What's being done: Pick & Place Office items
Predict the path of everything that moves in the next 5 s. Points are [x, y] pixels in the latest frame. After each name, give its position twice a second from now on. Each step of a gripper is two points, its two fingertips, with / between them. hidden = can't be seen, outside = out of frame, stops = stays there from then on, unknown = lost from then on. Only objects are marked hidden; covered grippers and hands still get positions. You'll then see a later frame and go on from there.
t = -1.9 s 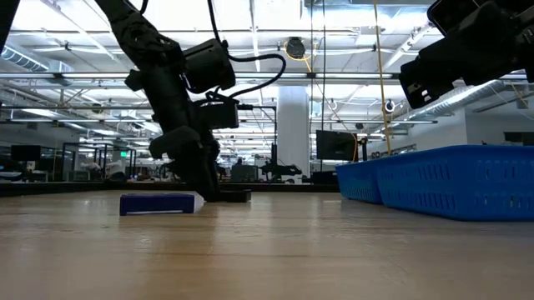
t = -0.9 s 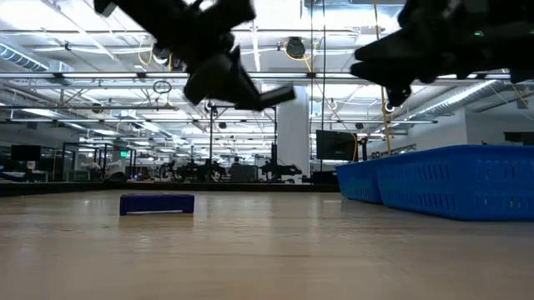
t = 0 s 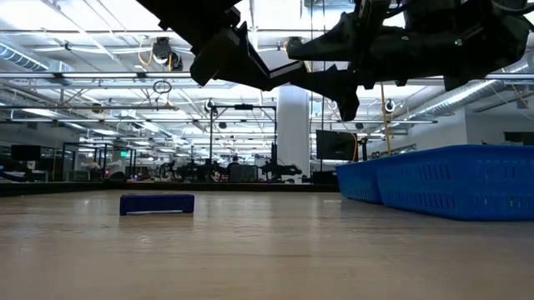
eraser with black sleeve: [282, 74] [281, 73] [297, 51] [312, 29] [406, 67] [454, 127] hidden hidden hidden hidden hidden
robot's left gripper: [272, 76]/[274, 85] [271, 76]/[274, 84] [270, 54]/[283, 51] [261, 26]/[269, 7] [244, 84]/[253, 66] [246, 86]/[256, 70] [246, 86]/[256, 69] [246, 87]/[256, 69] [246, 87]/[256, 68] [218, 138]/[216, 115] [208, 144]/[205, 126]
robot's right gripper: [293, 54]/[292, 76] [293, 63]/[293, 72] [299, 57]/[298, 64] [330, 28]/[327, 36] [430, 63]/[427, 69] [468, 112]/[465, 116] [479, 147]/[476, 148] [477, 147]/[470, 151] [421, 96]/[412, 108] [369, 7]/[356, 25] outside

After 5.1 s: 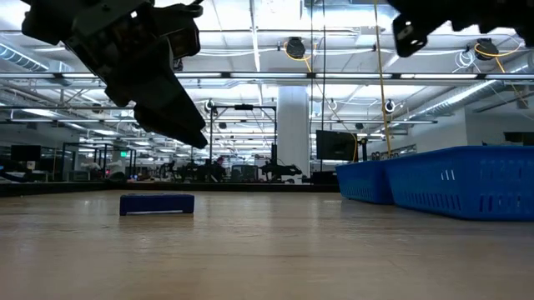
dark blue rectangular case: [157, 204] [157, 204] [157, 204] [157, 204] [157, 204] [172, 188] [227, 110] [289, 23] [289, 38] [281, 51] [280, 50]
robot's left gripper: [208, 144]/[204, 126] [208, 143]/[205, 126] [127, 188]/[124, 187] [141, 182]/[140, 177] [150, 215]/[151, 220] [154, 215]/[152, 219] [220, 127]/[223, 123] [283, 43]/[289, 28] [285, 42]/[288, 5] [274, 70]/[279, 34] [274, 70]/[280, 29]
robot's right gripper: outside outside outside/[433, 8] outside/[433, 10] outside/[432, 12] [445, 4]/[429, 19] [436, 15]/[422, 29] [392, 36]/[382, 48] [340, 61]/[328, 70] [306, 45]/[294, 56] [301, 49]/[299, 50]

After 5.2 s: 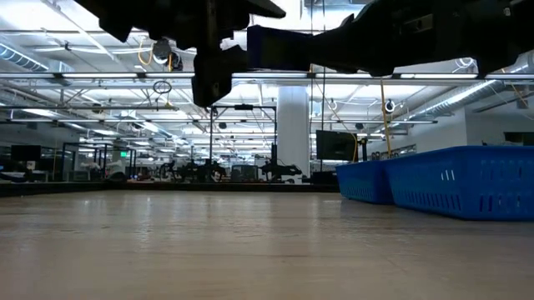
dark blue rectangular case: [280, 48] [291, 58] [351, 43] [452, 112] [511, 137] hidden hidden hidden hidden hidden hidden
robot's left gripper: [280, 61]/[284, 15] outside [200, 11]/outside [161, 49]/[148, 22] [156, 55]/[143, 29] [156, 55]/[143, 28] [156, 52]/[143, 26] [154, 60]/[143, 37] [136, 68]/[126, 48] [133, 86]/[129, 70] [133, 86]/[129, 72]
robot's right gripper: [302, 49]/[299, 51] [310, 55]/[307, 57] [367, 38]/[363, 42] [455, 93]/[450, 97] [517, 116]/[508, 122] [510, 104]/[494, 116] [504, 2]/[482, 24] outside/[442, 13] [452, 15]/[442, 26] [457, 15]/[446, 26] [465, 11]/[451, 21]

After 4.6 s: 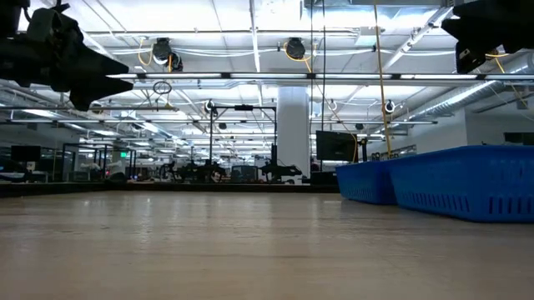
robot's right gripper: [456, 11]/[445, 22] [460, 18]/[447, 27] [432, 56]/[424, 62] [432, 81]/[424, 85] stops

